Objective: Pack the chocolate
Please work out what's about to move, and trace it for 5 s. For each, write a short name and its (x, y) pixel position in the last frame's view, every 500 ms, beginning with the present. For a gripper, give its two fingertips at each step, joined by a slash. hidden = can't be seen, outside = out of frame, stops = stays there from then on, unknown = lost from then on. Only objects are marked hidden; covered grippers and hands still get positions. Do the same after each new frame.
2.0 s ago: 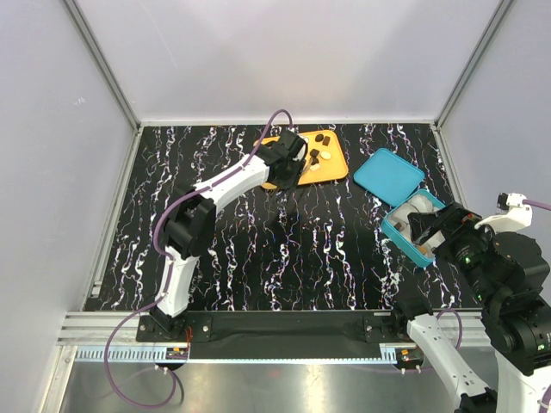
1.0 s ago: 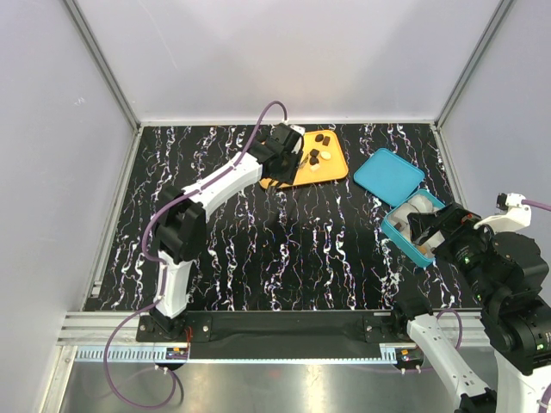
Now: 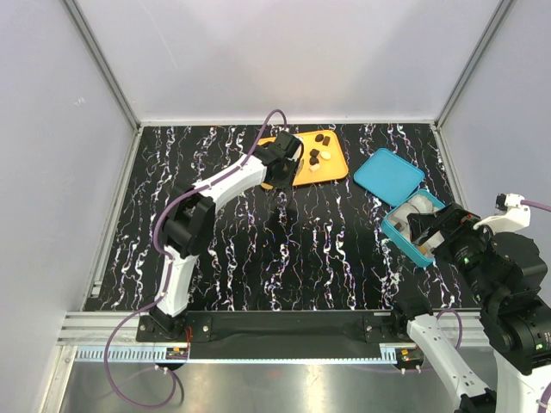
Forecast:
metal tongs: (288, 179) (314, 184) (341, 190) (367, 195) (379, 210) (384, 214) (382, 216) (380, 209) (341, 182) (303, 171) (299, 180)
robot's left gripper: (277, 184)/(286, 187) (279, 184)/(287, 186) (294, 182)/(302, 185) (354, 201)/(362, 206) (365, 216)/(372, 221) (370, 217)/(376, 224) (369, 218)/(377, 227) (368, 217)/(376, 225) (338, 171)/(348, 178) (289, 171)/(298, 176) (287, 184)/(296, 190)

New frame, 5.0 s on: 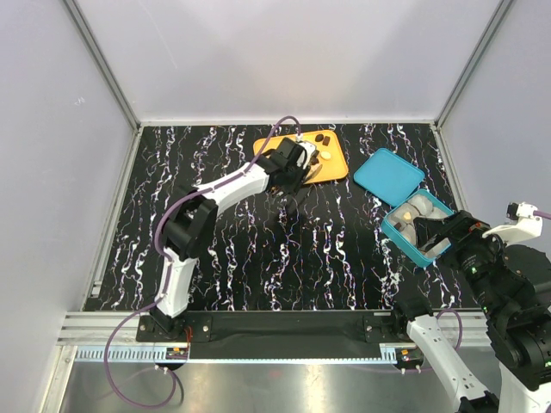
metal tongs: (300, 180) (300, 180) (301, 179) (303, 178) (334, 182) (375, 202) (393, 219) (392, 227) (392, 228) (392, 228) (338, 192)
robot's left gripper: (286, 185)/(296, 190) (288, 185)/(296, 190) (291, 183)/(298, 187) (294, 185)/(300, 189) (317, 180)/(322, 183) (374, 209)/(380, 214) (383, 223)/(388, 229) (382, 232)/(388, 238) (382, 231)/(389, 238) (383, 227)/(390, 235) (349, 171)/(359, 177)

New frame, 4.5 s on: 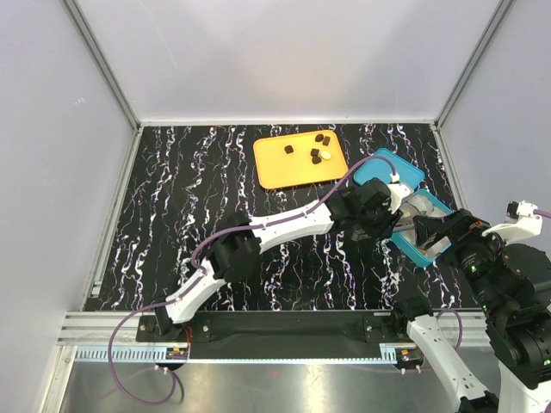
metal tongs: (392, 228) (335, 189) (288, 159) (279, 161) (278, 162) (279, 163) (283, 163) (305, 163) (376, 190) (395, 218) (403, 236)
robot's left gripper: (383, 227)/(390, 235) (349, 171)/(358, 177) (278, 162)/(289, 165) (268, 164)/(280, 167) (267, 168)/(279, 171) (269, 170)/(278, 172) (273, 168)/(282, 171) (294, 167)/(302, 170) (365, 195)/(372, 200) (383, 226)/(390, 231) (396, 236)/(402, 242)

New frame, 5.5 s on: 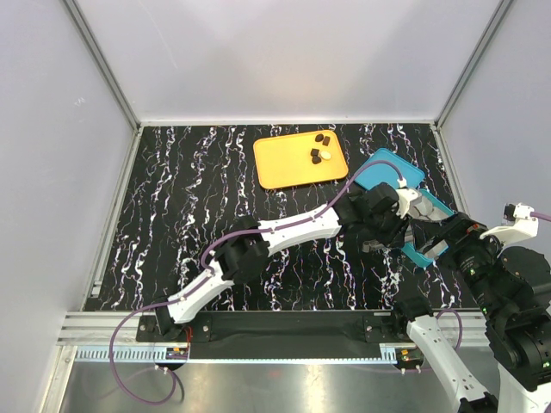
metal tongs: (402, 240) (402, 240) (402, 240) (347, 167) (323, 157) (309, 165) (301, 172) (302, 171) (302, 172) (303, 171) (322, 172)
robot's left gripper: (396, 239)/(403, 245) (395, 239)/(403, 247) (394, 238)/(403, 246) (355, 171)/(366, 177) (294, 158)/(306, 162) (288, 170)/(300, 174) (290, 179)/(301, 183) (292, 179)/(301, 182) (295, 181)/(302, 184) (294, 178)/(302, 181) (311, 179)/(319, 183)
robot's right gripper: (414, 219)/(445, 231) (414, 219)/(445, 231) (414, 219)/(445, 231) (412, 217)/(443, 230) (403, 206)/(434, 221) stops

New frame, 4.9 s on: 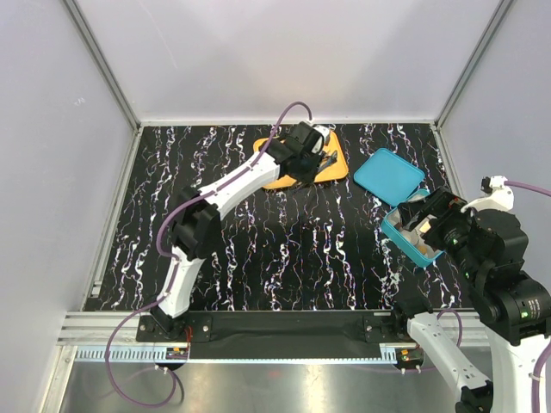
metal tongs: (314, 170) (372, 184) (387, 196) (395, 206) (391, 210) (392, 196) (355, 174) (301, 161) (297, 169) stops
robot's left gripper: (305, 178)/(313, 181) (359, 190)/(366, 194) (381, 210)/(388, 214) (383, 210)/(390, 215) (381, 212)/(389, 218) (380, 209)/(388, 215) (353, 165)/(363, 171) (288, 165)/(300, 170) (284, 176)/(294, 181) (288, 171)/(297, 176) (288, 174)/(296, 178)

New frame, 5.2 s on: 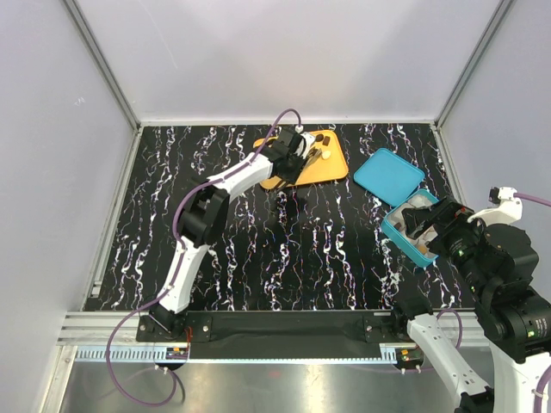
metal tongs: (298, 170) (300, 162) (369, 182) (396, 205) (405, 216) (406, 219) (404, 221) (403, 219) (393, 207) (332, 153) (311, 162)
square dark chocolate: (316, 152) (321, 144) hidden hidden hidden hidden hidden hidden hidden (436, 210) (436, 210)
robot's left gripper: (288, 176)/(295, 180) (293, 166)/(299, 170) (346, 184)/(352, 189) (388, 210)/(393, 216) (393, 220)/(399, 225) (396, 223)/(402, 229) (396, 224)/(403, 231) (396, 223)/(403, 231) (393, 213)/(401, 220) (330, 152)/(340, 157) (292, 166)/(303, 171)

